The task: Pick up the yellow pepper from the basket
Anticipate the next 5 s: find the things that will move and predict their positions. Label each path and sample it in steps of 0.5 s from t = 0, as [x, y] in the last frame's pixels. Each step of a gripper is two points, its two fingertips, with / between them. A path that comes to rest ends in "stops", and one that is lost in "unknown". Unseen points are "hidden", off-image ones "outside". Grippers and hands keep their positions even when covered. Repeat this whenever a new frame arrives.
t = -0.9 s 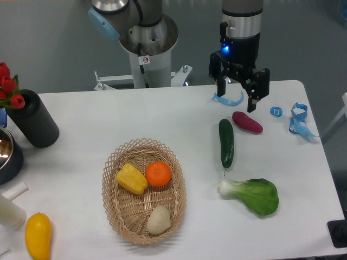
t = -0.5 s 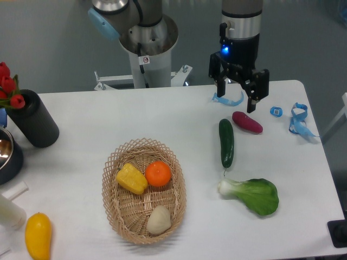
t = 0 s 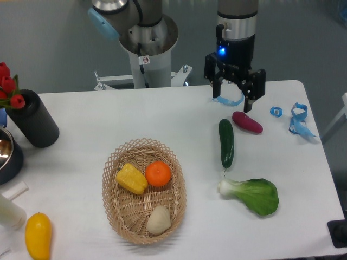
yellow pepper: [132, 179] [132, 179] [132, 179] [132, 179] [132, 179] [132, 179] [132, 179] [132, 179] [132, 179] [132, 181] [147, 180]
gripper: [246, 110]/[218, 96] [220, 123]/[186, 114] [171, 136]/[135, 136] [145, 157]/[112, 162] [145, 160]/[115, 168] [146, 166]/[117, 176] [143, 168]/[116, 179] [147, 169]/[122, 185] [140, 170]/[115, 186] [138, 174]/[123, 184] [138, 179]/[127, 185]

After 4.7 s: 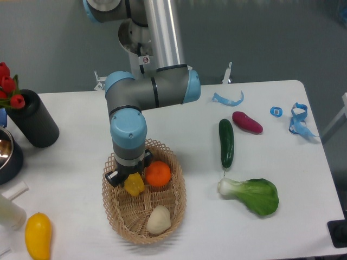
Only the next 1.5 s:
yellow pepper: [133, 182] [158, 179] [182, 175] [207, 172]
gripper: [136, 176]/[125, 182] [149, 180]/[138, 185] [188, 176]/[174, 175] [218, 170]/[205, 167]

